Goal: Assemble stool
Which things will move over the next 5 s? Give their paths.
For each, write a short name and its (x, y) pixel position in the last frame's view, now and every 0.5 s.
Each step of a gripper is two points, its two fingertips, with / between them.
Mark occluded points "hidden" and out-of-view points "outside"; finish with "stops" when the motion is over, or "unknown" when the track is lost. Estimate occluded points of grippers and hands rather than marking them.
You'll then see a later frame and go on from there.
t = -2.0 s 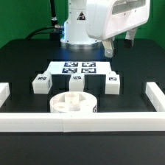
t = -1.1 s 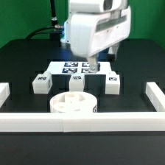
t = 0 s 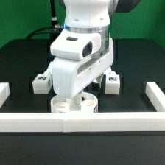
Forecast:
round white stool seat: (74, 104) (74, 104) (75, 104) (78, 104) (81, 104) (113, 103) (123, 103) (132, 103) (135, 103) (133, 103) (133, 103)
gripper: (80, 103)/(94, 91) (80, 106)/(94, 93) (86, 101)/(89, 98) (87, 99)/(87, 99) (91, 99)/(92, 99) (119, 99)/(119, 98) (128, 99)/(129, 98) (141, 97)/(142, 96) (141, 97)/(142, 97) (138, 92)/(144, 82) (117, 77)/(129, 67)

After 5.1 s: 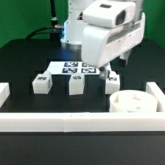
gripper: (109, 77)/(123, 67) (102, 78)/(118, 68) (96, 79)/(121, 75) (99, 78)/(126, 77) (97, 80)/(124, 80) (95, 81)/(122, 82) (95, 78)/(120, 80) (103, 83)/(129, 83) (106, 85)/(126, 86) (110, 85)/(123, 85) (114, 62)/(128, 62)

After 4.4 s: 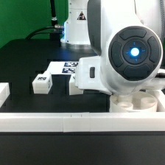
white tagged stool leg: hidden hidden (122, 63) (130, 60) (143, 62) (154, 68) (159, 68) (154, 70) (152, 73) (154, 76) (155, 78)
gripper: (110, 85)/(123, 86) (113, 69)/(127, 69) (116, 62)/(131, 62) (123, 56)/(139, 56) (131, 58)/(148, 57) (143, 59)/(160, 58) (152, 55)/outside (146, 58)/(162, 57) (146, 58)/(162, 57) (144, 63)/(160, 63) (148, 64)/(164, 63)

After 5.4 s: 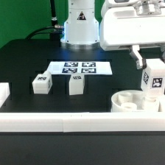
white tagged stool leg: (153, 80) (153, 82) (152, 83) (151, 83) (151, 84) (151, 84) (151, 84) (151, 84) (151, 84) (149, 83) (151, 84)
gripper: (146, 67)/(161, 66) (146, 70)/(161, 68) (137, 69)/outside (136, 62)/outside (134, 65)/outside (136, 66)/outside (134, 68)/outside (132, 70)/outside (133, 75)/outside (141, 76)/(157, 77) (145, 76)/(160, 78)

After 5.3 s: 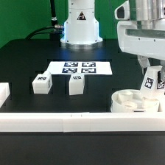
gripper: (150, 76)/(161, 79) (152, 75)/(160, 79) (155, 76)/(154, 80) (158, 71)/(160, 79) (156, 69)/outside (148, 70)/outside (146, 72)/outside (148, 73)/outside (151, 76)/outside (150, 79)/(159, 71) (151, 79)/(156, 74)

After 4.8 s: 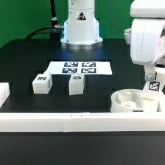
round white stool seat: (135, 102) (135, 102) (135, 102) (135, 102) (136, 103) (136, 103) (133, 102) (130, 102) stops
white tagged stool leg: (154, 84) (154, 85) (153, 85) (152, 86) (150, 86) (149, 86) (145, 86) (143, 87) stops
gripper: (151, 80)/(159, 73) (151, 79)/(156, 74) (147, 78)/(160, 76) (144, 78)/(161, 78) (143, 78)/(160, 79) (146, 77)/(159, 79) (148, 77)/(152, 79) (148, 76)/(147, 80) (150, 61)/(158, 66) (141, 63)/outside (136, 65)/outside

